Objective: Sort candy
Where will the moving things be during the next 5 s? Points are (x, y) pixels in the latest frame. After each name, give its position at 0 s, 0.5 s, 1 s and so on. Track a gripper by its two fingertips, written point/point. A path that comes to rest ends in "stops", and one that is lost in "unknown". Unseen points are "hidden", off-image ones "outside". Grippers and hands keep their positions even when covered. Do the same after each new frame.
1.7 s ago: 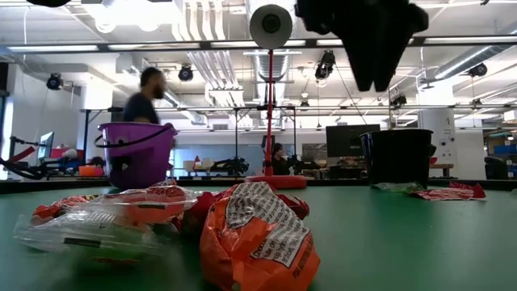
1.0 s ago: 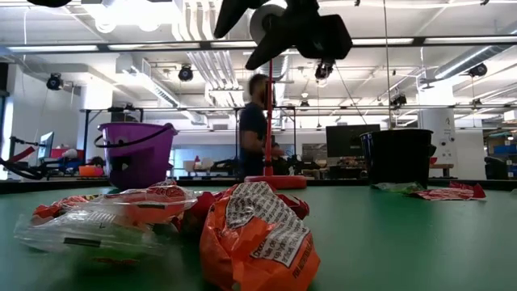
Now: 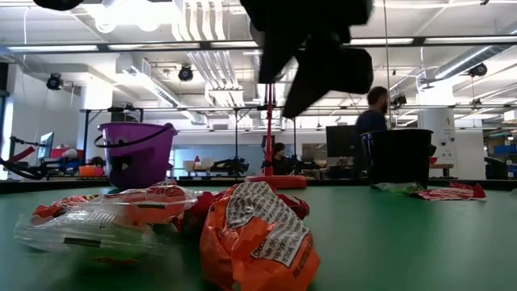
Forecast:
dark red candy packet: (241, 212) (241, 212) (241, 212) (241, 212) (269, 184) (297, 157) (325, 128) (353, 99) (376, 86) (378, 93) (350, 95)
orange candy packet with white label: (258, 238) (258, 238) (258, 238) (259, 236) (274, 238) (289, 241) stops
green candy in clear wrapper: (94, 236) (94, 236) (94, 236) (94, 236) (85, 239) (76, 242) stops
red candy in clear wrapper: (145, 205) (145, 205) (145, 205) (145, 205) (168, 217) (191, 230) (190, 228) stops
robot's left gripper: outside outside outside outside outside outside outside outside (126, 4)/(133, 2) (121, 16)/(131, 16) (116, 24)/(126, 24)
robot's right gripper: (272, 83)/(292, 114) (292, 136)/(283, 154) (276, 136)/(262, 155) (274, 199)/(261, 206) (268, 234)/(265, 235) (328, 166)/(326, 168) (374, 118)/(374, 118) (369, 85)/(370, 85) (382, 88)/(383, 88) (390, 95)/(391, 95) (352, 93)/(353, 93)

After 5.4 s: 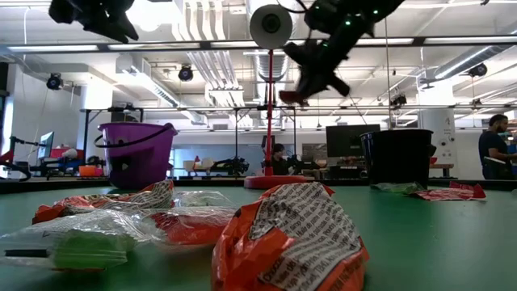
dark red candy packet: (293, 98) (250, 71) (207, 44) (204, 41) (204, 40) (205, 42) (161, 74) (132, 97) hidden hidden hidden
robot's left gripper: (128, 41)/(137, 39) (148, 57)/(158, 48) (181, 51)/(190, 35) (197, 45)/(205, 29) (200, 45)/(204, 37) (202, 43)/(202, 42) (159, 73)/(159, 72) (135, 91)/(135, 91) (131, 91)/(138, 90) (136, 89)/(143, 87) (136, 89)/(143, 87)
robot's right gripper: (294, 100)/(296, 101) (238, 72)/(239, 73) (208, 48)/(209, 49) (206, 41)/(207, 42) (207, 42)/(208, 43) (207, 42)/(210, 45) (230, 53)/(237, 60) (297, 78)/(303, 83) (313, 82)/(317, 88) (278, 96)/(282, 110) (229, 111)/(244, 133)

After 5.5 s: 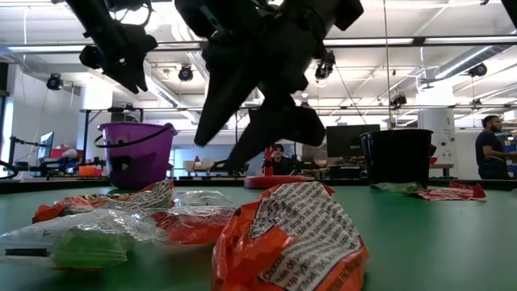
green candy in clear wrapper: (201, 202) (201, 202) (202, 172) (203, 142) (201, 104) (194, 52) (198, 49) (201, 54) (203, 54) (187, 51) (129, 36)
robot's left gripper: (137, 92)/(145, 90) (142, 102)/(149, 100) (141, 96)/(148, 94) (144, 96)/(151, 93) (167, 67)/(169, 55) (175, 36)/(173, 13) (185, 52)/(186, 31) (195, 59)/(196, 40) (196, 49)/(196, 48) (182, 53)/(182, 52) (108, 19)/(108, 19)
robot's right gripper: (205, 144)/(230, 166) (200, 147)/(227, 167) (192, 204)/(223, 219) (221, 213)/(222, 214) (196, 82)/(196, 82) (192, 47)/(192, 47) (196, 48)/(196, 48) (203, 56)/(203, 56) (204, 57)/(205, 57) (201, 50)/(210, 59) (211, 31)/(220, 46)

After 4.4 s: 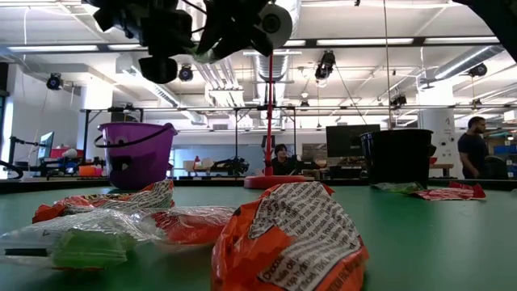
orange candy packet with white label: (105, 205) (105, 205) (105, 205) (105, 205) (105, 205) (105, 205) (105, 205) (103, 202) (108, 195) (135, 175) (210, 136)
green candy in clear wrapper: (202, 55) (129, 36) hidden hidden hidden hidden hidden hidden hidden hidden hidden
robot's left gripper: (192, 50)/(192, 50) (125, 30)/(125, 30) outside outside outside (73, 21)/(62, 1) (90, 26)/(83, 9) (90, 26)/(83, 9) (94, 25)/(88, 9) (94, 26)/(87, 11) (102, 35)/(99, 22)
robot's right gripper: (201, 54)/(209, 61) (210, 34)/(220, 50) (211, 22)/(219, 38) (246, 30)/(254, 45) (239, 23)/(243, 39) (208, 65)/(213, 79) (155, 67)/(157, 81) (164, 174)/(156, 172) (169, 213)/(159, 208) (170, 213)/(170, 213) (250, 138)/(250, 138)

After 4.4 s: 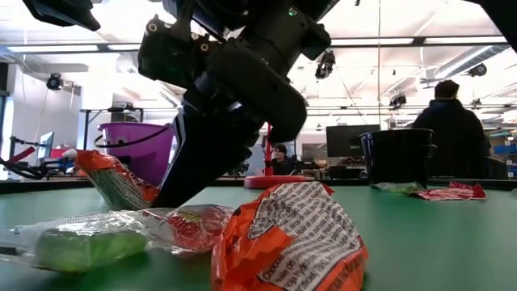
orange candy packet with white label: (120, 183) (195, 144) (270, 105) (320, 92) (353, 98) (387, 107) (393, 111) hidden hidden hidden hidden
robot's left gripper: (94, 26)/(87, 10) (96, 34)/(92, 21) (121, 33)/(123, 26) (125, 30)/(129, 27) (116, 31)/(123, 31) (107, 33)/(115, 32) (106, 33)/(114, 32) (106, 33)/(114, 32) (109, 37)/(116, 36) stops
robot's right gripper: (168, 217)/(168, 216) (230, 151)/(230, 151) (302, 96)/(302, 96) (335, 91)/(335, 91) (368, 94)/(368, 94) (407, 104)/(408, 104) (408, 110)/(409, 110) (405, 113)/(412, 110) (400, 96)/(410, 96) (461, 91)/(476, 89) outside

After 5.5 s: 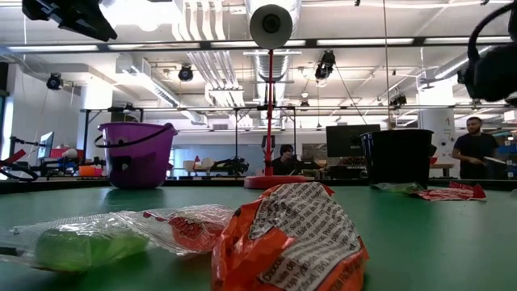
green candy in clear wrapper: hidden hidden (485, 131) (335, 38) (271, 2) hidden hidden hidden hidden hidden hidden
robot's left gripper: (109, 39)/(116, 37) (109, 39)/(116, 37) (121, 38)/(125, 34) (151, 6)/outside outside outside outside outside outside outside outside
robot's right gripper: outside outside outside (328, 47)/(328, 48) outside outside outside outside outside outside outside/(281, 3)

